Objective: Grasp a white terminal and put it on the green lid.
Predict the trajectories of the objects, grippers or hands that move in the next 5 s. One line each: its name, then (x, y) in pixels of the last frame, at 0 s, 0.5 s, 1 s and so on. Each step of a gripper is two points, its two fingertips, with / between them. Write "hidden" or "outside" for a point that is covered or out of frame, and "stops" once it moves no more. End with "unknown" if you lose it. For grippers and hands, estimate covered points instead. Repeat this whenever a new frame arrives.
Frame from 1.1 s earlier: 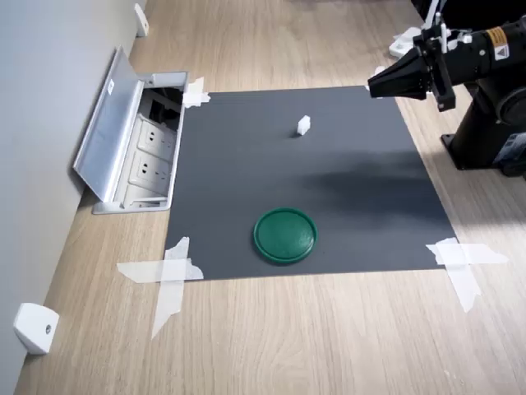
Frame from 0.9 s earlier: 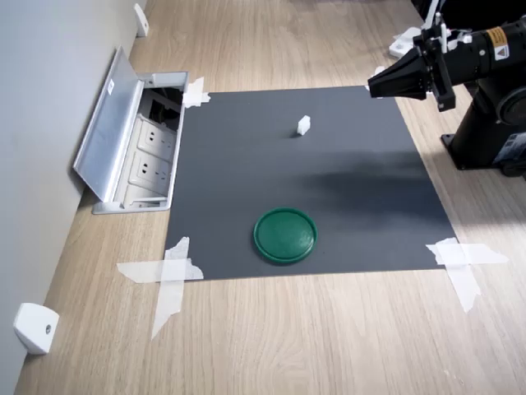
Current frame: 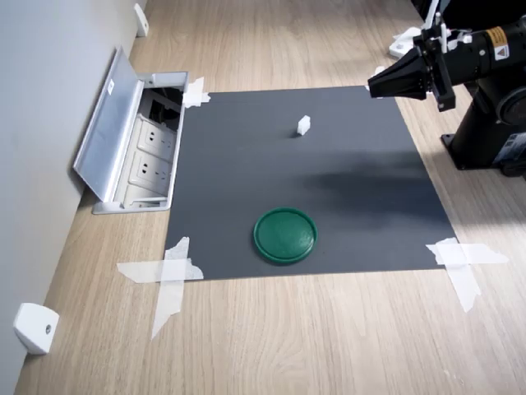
black robot gripper: (369, 81)/(372, 94) (369, 82)/(372, 95) (362, 76)/(367, 87) (359, 75)/(367, 83) (345, 104)/(354, 113) (337, 79)/(352, 105) (319, 75)/(333, 101) (304, 98)/(319, 121) (296, 117)/(310, 136) (297, 124)/(308, 137) (299, 125)/(307, 134)

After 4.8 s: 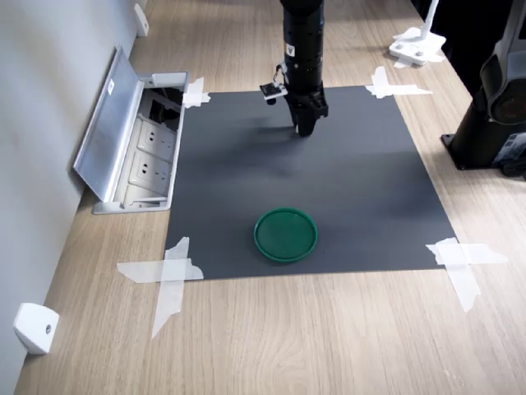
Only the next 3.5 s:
white terminal block: (302, 125) (302, 134) (290, 200) (284, 217) (281, 219) stops
black robot gripper: (298, 127)/(306, 135) (296, 136)/(307, 146) (282, 201)/(296, 212) (275, 217)/(290, 229) (266, 213)/(297, 236) (251, 177)/(279, 200) (242, 123)/(253, 133) outside

